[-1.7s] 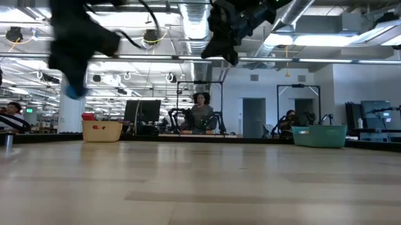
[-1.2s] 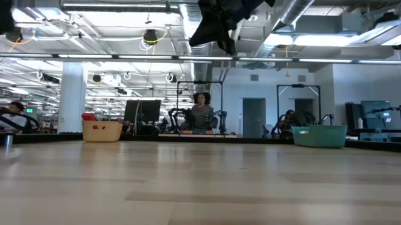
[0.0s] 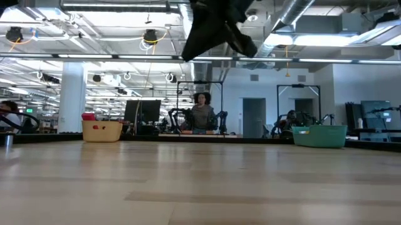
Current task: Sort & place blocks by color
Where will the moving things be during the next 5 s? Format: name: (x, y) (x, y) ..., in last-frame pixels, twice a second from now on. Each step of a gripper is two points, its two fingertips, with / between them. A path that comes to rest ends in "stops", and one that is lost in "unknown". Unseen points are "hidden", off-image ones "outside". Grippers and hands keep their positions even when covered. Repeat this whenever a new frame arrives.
robot's left gripper: outside outside outside outside outside outside (92, 1)/(92, 1) (142, 39)/(142, 39) (139, 2)/(139, 2) (142, 23)/(142, 23) (125, 24)/(125, 24)
robot's right gripper: (186, 57)/(186, 58) (174, 42)/(175, 42) (159, 29)/(160, 30) (161, 29)/(162, 30) (156, 19)/(156, 20) outside outside outside outside outside (260, 14)/(260, 15)

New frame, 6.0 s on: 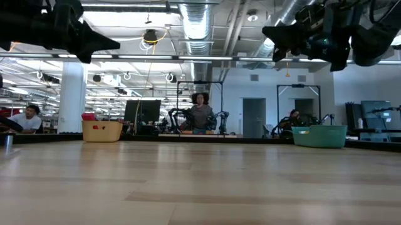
robot's left gripper: (120, 46)/(120, 46) (120, 48)/(120, 48) (117, 54)/(117, 54) (118, 42)/(118, 42) (107, 49)/(107, 49) (108, 46)/(108, 46) (106, 41)/(106, 41) (110, 49)/(110, 49) stops
robot's right gripper: (262, 31)/(262, 31) (280, 13)/(280, 13) (293, 32)/(293, 32) (294, 34)/(294, 34) (289, 42)/(289, 42) (296, 35)/(296, 36) (307, 35)/(307, 35) (306, 43)/(306, 43) (316, 33)/(316, 33) (331, 14)/(331, 14) (326, 26)/(326, 26)

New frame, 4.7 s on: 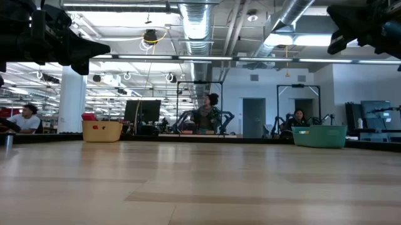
robot's right gripper: (329, 11)/(329, 11) (330, 26)/(330, 26) (325, 35)/(324, 35) (325, 37)/(324, 38) (325, 37)/(324, 38) (325, 37)/(324, 38) (325, 38)/(324, 38) (325, 45)/(324, 45) (325, 50)/(324, 51) stops

